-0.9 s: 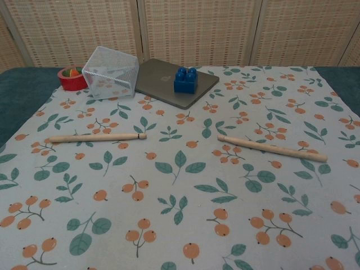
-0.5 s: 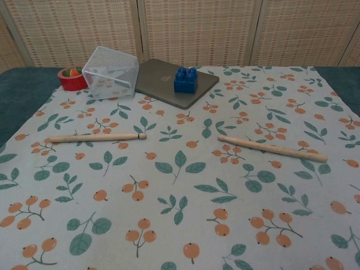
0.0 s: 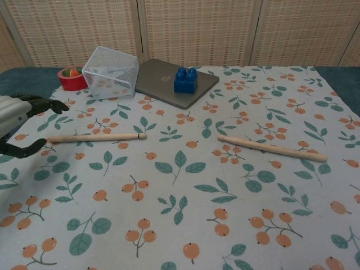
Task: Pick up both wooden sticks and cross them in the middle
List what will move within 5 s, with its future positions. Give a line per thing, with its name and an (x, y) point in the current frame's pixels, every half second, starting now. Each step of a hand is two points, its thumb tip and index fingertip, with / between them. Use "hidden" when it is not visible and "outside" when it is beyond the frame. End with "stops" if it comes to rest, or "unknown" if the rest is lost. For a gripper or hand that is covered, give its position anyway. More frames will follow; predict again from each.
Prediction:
wooden drumstick with black ring: (98, 137) (98, 137) (97, 138) (96, 139) (94, 133) (79, 120) (53, 110) (55, 113) (54, 115) (53, 116) (51, 114)
plain wooden drumstick: (272, 148) (272, 148) (272, 148) (272, 148) (272, 148) (272, 148) (272, 148) (272, 150) (271, 157) (269, 156) (266, 154)
left robot hand: (45, 141)/(68, 109) (74, 141)/(90, 123) (76, 143)/(86, 131) (76, 145)/(82, 137) (74, 140)/(79, 132) (57, 130)/(63, 119) (31, 121)/(38, 110) (34, 123)/(41, 111) (33, 125)/(40, 114) (32, 126)/(40, 115) (30, 126)/(37, 114)
right robot hand: outside outside outside outside outside outside (300, 159)/(286, 141) (295, 160)/(286, 148) (295, 162)/(288, 155) (294, 162)/(288, 154) (290, 161)/(285, 152)

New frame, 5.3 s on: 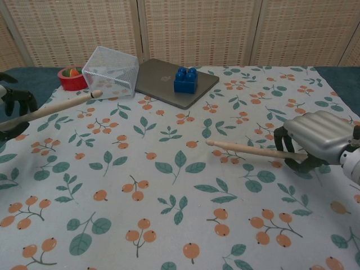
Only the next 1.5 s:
wooden drumstick with black ring: (47, 111) (63, 90) (103, 95) (119, 110)
plain wooden drumstick: (263, 152) (221, 131) (173, 118) (163, 113)
left robot hand: (28, 124)/(34, 111) (41, 109)/(45, 98) (78, 120)/(82, 108) (91, 132)/(97, 118)
right robot hand: (286, 160)/(280, 151) (248, 145)/(243, 135) (207, 136)/(201, 125) (197, 132)/(192, 121)

